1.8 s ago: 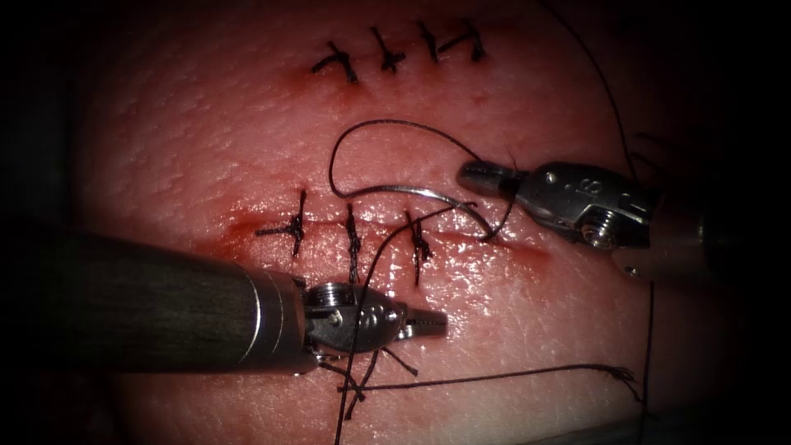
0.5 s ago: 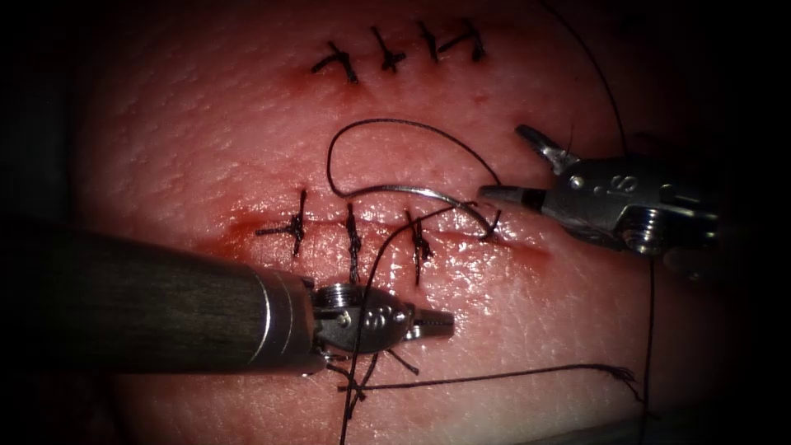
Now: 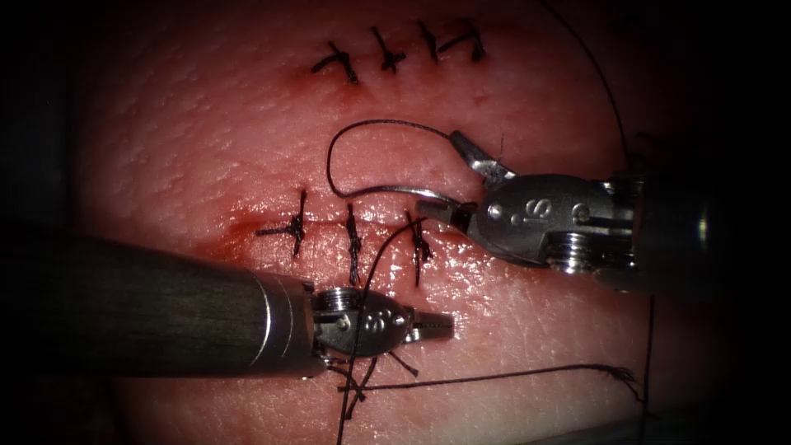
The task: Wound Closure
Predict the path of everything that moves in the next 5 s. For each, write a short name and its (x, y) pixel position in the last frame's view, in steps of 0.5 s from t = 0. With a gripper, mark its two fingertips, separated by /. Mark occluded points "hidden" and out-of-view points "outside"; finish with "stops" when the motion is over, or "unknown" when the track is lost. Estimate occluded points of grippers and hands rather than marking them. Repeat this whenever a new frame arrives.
curved suture needle: (424, 198) (424, 198) (423, 199) (423, 206) (434, 206) (501, 198) (540, 211) (488, 209) (495, 195) (501, 181) (506, 168)
black suture thread: (420, 204) (418, 206) (421, 209) (425, 216) (431, 213) (476, 204) (488, 210) (461, 201) (465, 195) (469, 189) (470, 178)
left gripper: (452, 320)/(451, 334) (449, 323)/(447, 337) (447, 323)/(446, 337) (446, 324)/(445, 339) (450, 324)/(449, 339) (462, 319)/(461, 333) (489, 310)/(488, 325) (489, 305)/(488, 321) (484, 314)/(483, 330) (479, 323)/(478, 338) (473, 326)/(472, 342)
right gripper: (452, 135)/(418, 206) (419, 142)/(398, 211) (417, 158)/(403, 214) (414, 172)/(410, 215) (436, 167)/(431, 208) (509, 158)/(494, 177) (522, 168)/(513, 190) (471, 174)/(461, 194) (478, 159)/(468, 176) (486, 144)/(476, 159) (491, 127)/(480, 141)

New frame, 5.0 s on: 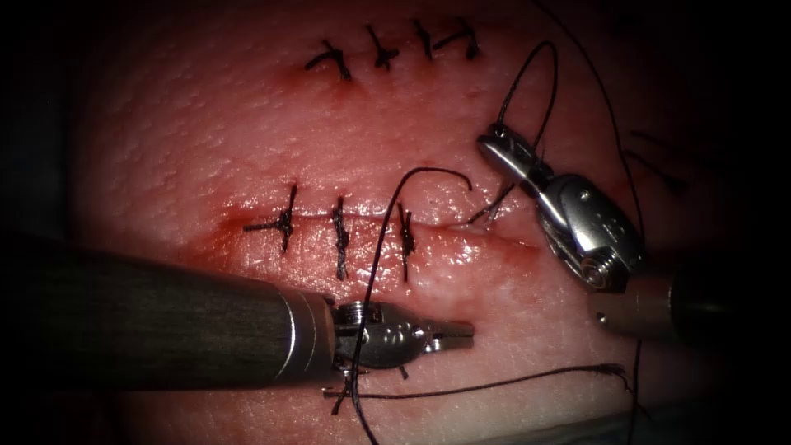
curved suture needle: (506, 168) (506, 160) (512, 143) (525, 133) (526, 169) (520, 180) (513, 191) (505, 200) (485, 200) (464, 201) (481, 207)
black suture thread: (470, 178) (471, 188) (471, 192) (473, 192) (478, 193) (471, 200) (463, 208) (455, 214) (442, 211) (434, 205) (452, 204)
left gripper: (473, 326)/(472, 342) (469, 327)/(468, 342) (466, 326)/(465, 341) (493, 282)/(492, 298) (481, 203)/(478, 219) (472, 222)/(473, 235) (463, 241)/(468, 251) (457, 254)/(461, 267) (457, 246)/(450, 274) (452, 241)/(446, 267) (451, 243)/(449, 260)
right gripper: (491, 127)/(480, 141) (491, 103)/(480, 121) (493, 75)/(482, 96) (512, 68)/(501, 90) (515, 100)/(502, 122) (507, 111)/(494, 133) (499, 121)/(486, 144) (489, 130)/(476, 152) (469, 133)/(456, 155) (450, 143)/(439, 165) (470, 151)/(457, 172)

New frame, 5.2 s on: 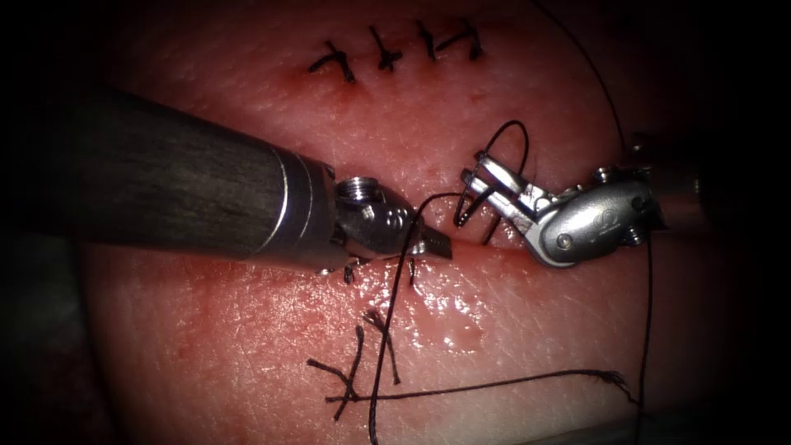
curved suture needle: (488, 209) (490, 204) (491, 199) (487, 190) (478, 184) (472, 190) (465, 195) (456, 205) (446, 216) (444, 238) (438, 264)
black suture thread: (460, 204) (463, 200) (465, 195) (467, 194) (461, 182) (441, 176) (422, 169) (408, 172) (398, 181) (406, 210) (409, 223)
left gripper: (451, 244)/(450, 257) (467, 286)/(464, 301) (475, 320)/(471, 336) (468, 330)/(466, 345) (462, 331)/(459, 346) (460, 332)/(456, 347) (457, 332)/(454, 347) (456, 335)/(453, 349) (455, 338)/(453, 352) (452, 342)/(451, 355) (446, 340)/(447, 353)
right gripper: (478, 155)/(465, 176) (474, 155)/(462, 175) (472, 151)/(461, 171) (472, 135)/(461, 152) (460, 133)/(451, 151) (450, 133)/(443, 149) (440, 132)/(436, 147) (427, 141)/(424, 155) (411, 156)/(408, 169) (410, 191)/(409, 200) (408, 221)/(405, 231)

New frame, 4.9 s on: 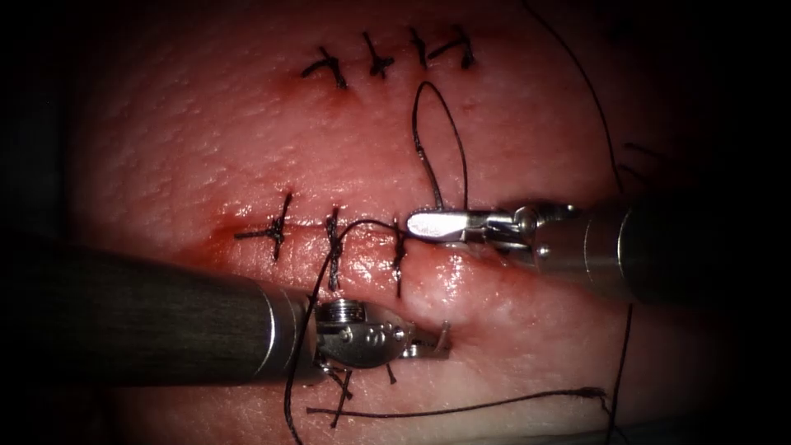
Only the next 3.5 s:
curved suture needle: (439, 257) (436, 289) (448, 252) (447, 255) (443, 269) (441, 285) (440, 305) (439, 318)
left gripper: (447, 342)/(449, 355) (440, 329)/(439, 344) (442, 317)/(440, 331) (442, 320)/(439, 333) (441, 325)/(438, 339) stops
right gripper: (409, 220)/(407, 227) (405, 222)/(397, 247) (431, 155)/(413, 192) (430, 160)/(414, 192) (421, 184)/(412, 206) (417, 206)/(411, 221) (419, 225)/(413, 237) (420, 236)/(414, 246)

